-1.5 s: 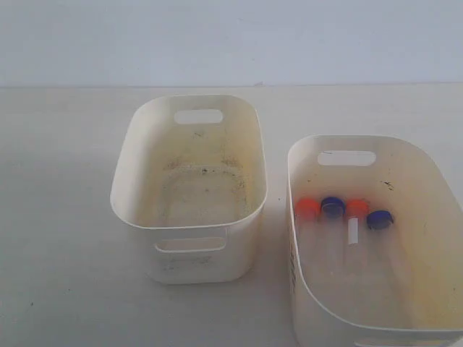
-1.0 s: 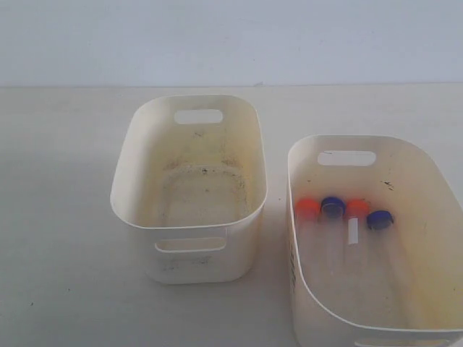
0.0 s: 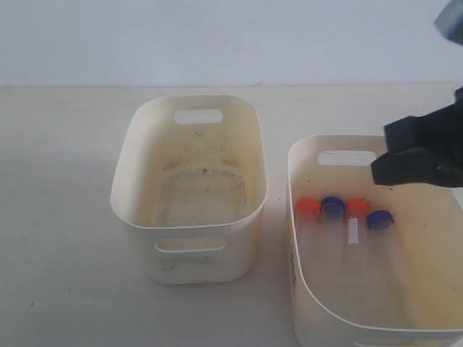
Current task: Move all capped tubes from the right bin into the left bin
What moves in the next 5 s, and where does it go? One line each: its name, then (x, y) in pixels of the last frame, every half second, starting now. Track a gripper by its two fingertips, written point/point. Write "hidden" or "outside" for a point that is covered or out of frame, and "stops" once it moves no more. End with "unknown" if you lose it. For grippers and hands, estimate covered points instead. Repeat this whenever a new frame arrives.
robot's right gripper: (379, 167)/(380, 167) (330, 211)/(330, 211) (322, 229)/(344, 235) (320, 215)/(355, 223) (320, 206)/(355, 213) (326, 212)/(362, 217) (331, 190)/(368, 189) (333, 221)/(373, 224) (337, 236)/(374, 238) (342, 248)/(379, 251) (341, 259)/(377, 261)

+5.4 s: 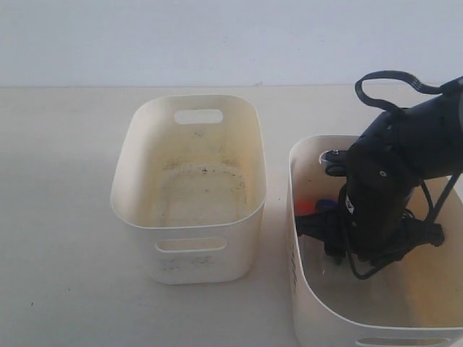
orange-capped tube with white label: hidden hidden (370, 202) (310, 156) (250, 109) (219, 132) (207, 202) stops
robot's right gripper: (340, 256)/(376, 258) (345, 251)/(371, 252) (359, 223)/(387, 223) (380, 177)/(411, 177) (254, 127)/(283, 128) (189, 139)/(217, 139) (168, 144)/(228, 144) (245, 118)/(247, 118) (342, 171)/(343, 171) (358, 221)/(359, 221) (343, 225)/(344, 225)

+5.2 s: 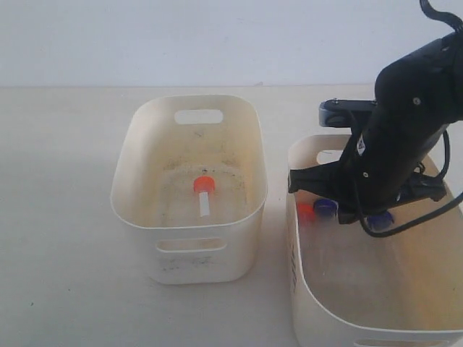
orange-capped tube with white label: (205, 204) (205, 204) (205, 204) (205, 204) (205, 204) (205, 204) (205, 204) (205, 204) (205, 204) (205, 204) (173, 203)
blue-capped clear tube: (326, 238) (328, 238) (328, 238) hidden hidden hidden hidden (364, 206) (319, 140) (230, 159) (234, 208)
robot's right gripper: (346, 217)/(347, 217) (359, 208)/(359, 208) (358, 217)/(359, 217) (339, 222)/(360, 224) (315, 215)/(363, 220) (311, 231)/(363, 237) (328, 246)/(353, 248) (343, 207)/(369, 207) (283, 127)/(311, 129) (192, 147)/(219, 149) (195, 137)/(217, 138)

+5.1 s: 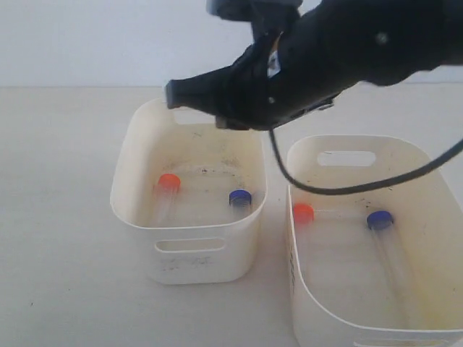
blue-capped clear tube: (391, 252) (391, 252) (391, 252) (391, 252) (391, 252) (391, 252) (391, 252) (365, 244) (366, 235) (358, 182) (283, 97)
robot's right gripper: (222, 119)/(225, 119) (328, 172)/(329, 172) (356, 208)/(356, 208) (356, 225)/(357, 225) (348, 235)/(377, 235) (324, 235)/(403, 233) (331, 259)/(408, 253) (340, 261)/(383, 259) (348, 258)/(374, 257) (359, 191)/(388, 190) (242, 98)/(272, 101)

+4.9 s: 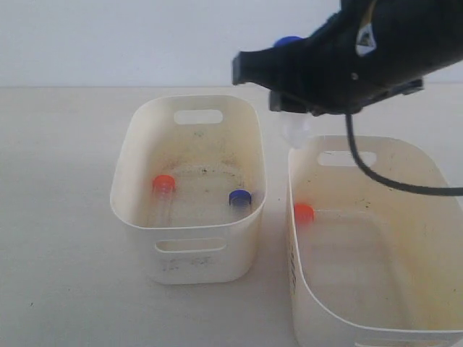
blue-capped clear tube: (293, 92) (242, 118) (199, 154) (194, 197) (206, 196) (218, 194) stops
robot's right gripper: (274, 101)/(304, 103) (187, 144)/(215, 146) (181, 147)/(214, 149) (173, 149)/(223, 150) (314, 118)/(315, 118) (339, 196)/(340, 196) (342, 227)/(343, 227) (315, 232)/(362, 228) (298, 234)/(373, 230) (298, 255)/(372, 250) (302, 265)/(375, 259)

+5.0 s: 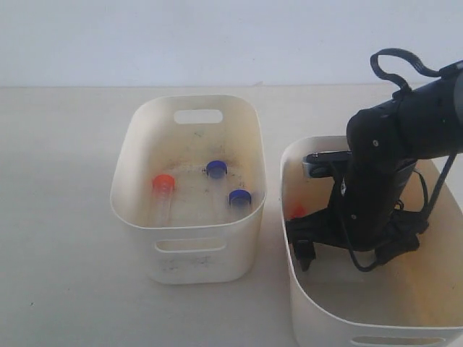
orange-capped clear tube: (298, 239) (328, 228) (326, 226) stops
robot's right gripper: (302, 265)/(375, 259) (337, 262)/(341, 262) (333, 244)/(343, 242) (317, 242)/(343, 200) (322, 243)/(330, 192) (319, 235)/(324, 208) (335, 230)/(335, 230) (344, 196)/(344, 196) (346, 202)/(345, 201) (343, 208)/(342, 208) (334, 208)/(333, 208)

